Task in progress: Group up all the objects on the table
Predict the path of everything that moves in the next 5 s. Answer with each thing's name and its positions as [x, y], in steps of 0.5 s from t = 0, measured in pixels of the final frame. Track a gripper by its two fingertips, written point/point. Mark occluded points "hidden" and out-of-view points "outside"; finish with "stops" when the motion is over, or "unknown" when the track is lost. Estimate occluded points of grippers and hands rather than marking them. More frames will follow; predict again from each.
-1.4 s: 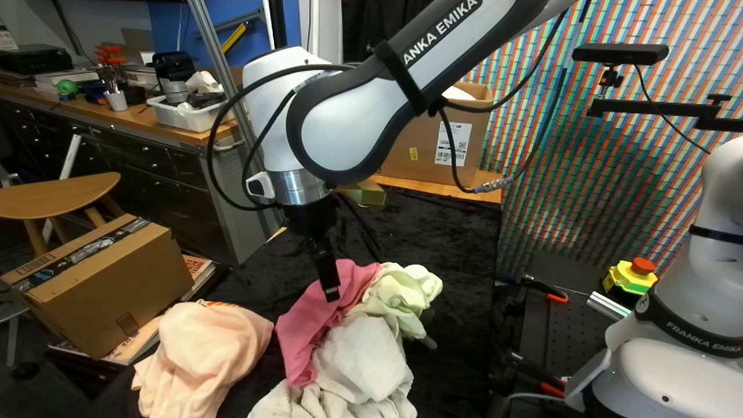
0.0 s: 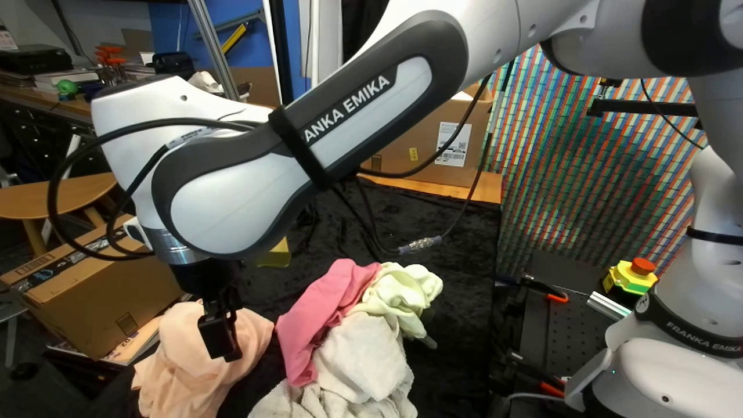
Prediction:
peach cloth: [200, 360] [200, 360] [200, 360] [199, 361] [198, 362] [202, 353] [211, 330] [222, 306] [271, 267] [353, 268] [359, 295]
gripper: [236, 307]/[236, 352] [224, 326]/[212, 373] [220, 333]/[202, 380] [224, 333]/[207, 380] [225, 332]/[210, 371] [223, 339]/[218, 353] [221, 327]/[219, 334] [226, 268]/[223, 274] [278, 217]/[276, 222] [366, 218]/[367, 221] [358, 257]/[357, 261]

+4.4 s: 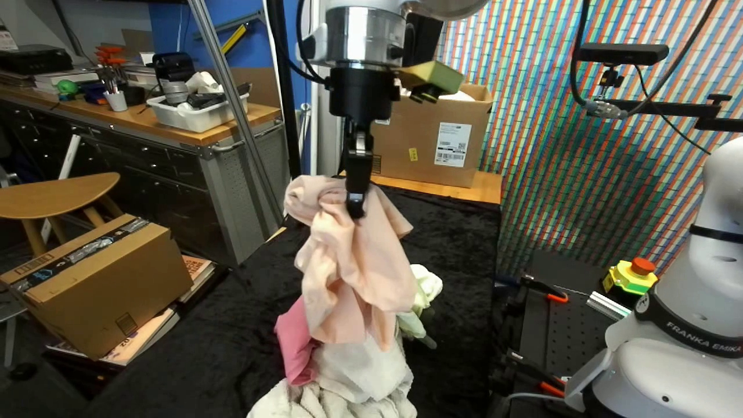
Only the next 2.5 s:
peach cloth: [352, 262] [360, 292] [351, 302] stops
gripper: [353, 211]/[354, 215] [366, 252]/[365, 256] [347, 280]/[345, 284] [351, 288]/[345, 302] [343, 234]/[333, 261] [387, 194]/[385, 218]

